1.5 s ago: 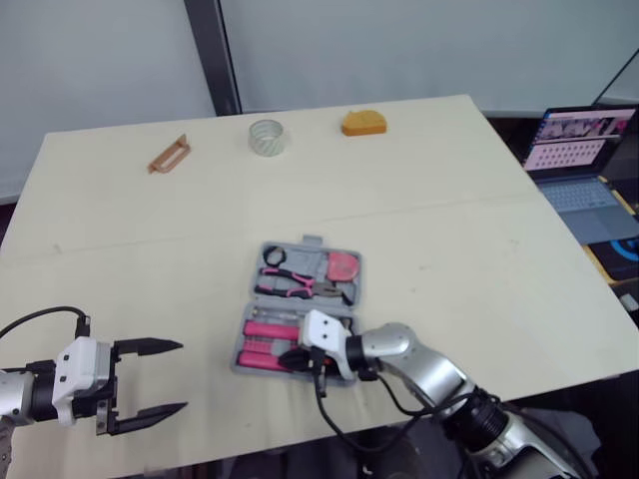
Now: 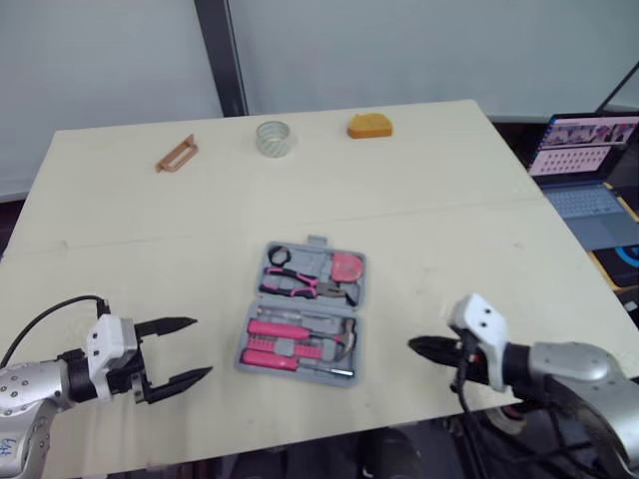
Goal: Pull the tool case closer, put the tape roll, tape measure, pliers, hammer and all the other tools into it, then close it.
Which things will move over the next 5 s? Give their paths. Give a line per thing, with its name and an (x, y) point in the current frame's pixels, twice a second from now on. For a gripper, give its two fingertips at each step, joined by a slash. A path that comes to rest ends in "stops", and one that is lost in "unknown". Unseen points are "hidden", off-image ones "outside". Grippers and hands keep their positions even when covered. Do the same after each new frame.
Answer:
gray tool case: (304, 311) (307, 311) (309, 311) (310, 311) (307, 311) (310, 314) (315, 326) (318, 337) (320, 344) (321, 351) (321, 354)
left gripper: (198, 320)/(214, 367) (195, 320)/(211, 356) (216, 317)/(216, 319) (240, 295)/(240, 297) (261, 295)/(261, 297) (267, 299)/(267, 301) (270, 315)/(270, 317) (271, 329)/(271, 331) (271, 337)/(271, 339) (271, 346)/(271, 348) (261, 348)/(261, 350)
right gripper: (407, 341)/(407, 344) (436, 339)/(416, 378) (425, 328)/(421, 336) (407, 312)/(407, 314) (386, 311)/(386, 313) (370, 314)/(370, 316) (365, 321)/(365, 323) (366, 329)/(366, 331) (367, 334)/(367, 336) (368, 339)/(368, 341) (375, 337)/(375, 339)

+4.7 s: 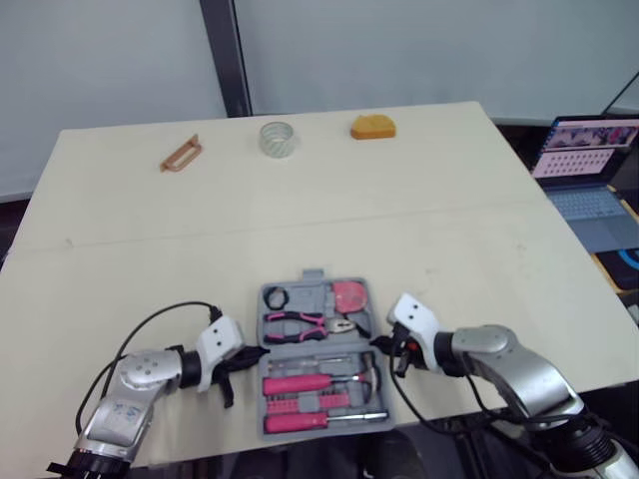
gray tool case: (321, 354) (321, 354) (320, 354) (319, 354) (319, 354) (319, 354) (319, 354) (318, 354) (316, 354) (310, 373) (316, 397)
left gripper: (271, 349)/(271, 351) (255, 347)/(255, 349) (240, 345)/(240, 347) (244, 348)/(244, 351) (264, 377)/(264, 381) (277, 395)/(277, 398) (284, 395)/(284, 398) (285, 393)/(285, 396) (286, 393)/(286, 396) (272, 380)/(272, 383) (189, 369)/(190, 372)
right gripper: (368, 341)/(368, 343) (380, 334)/(380, 336) (391, 326)/(391, 328) (398, 316)/(398, 318) (396, 299)/(384, 309) (385, 291)/(371, 299) (371, 291)/(364, 288) (357, 286)/(350, 283) (346, 290)/(337, 286) (354, 306)/(349, 325) (372, 349)/(369, 384)

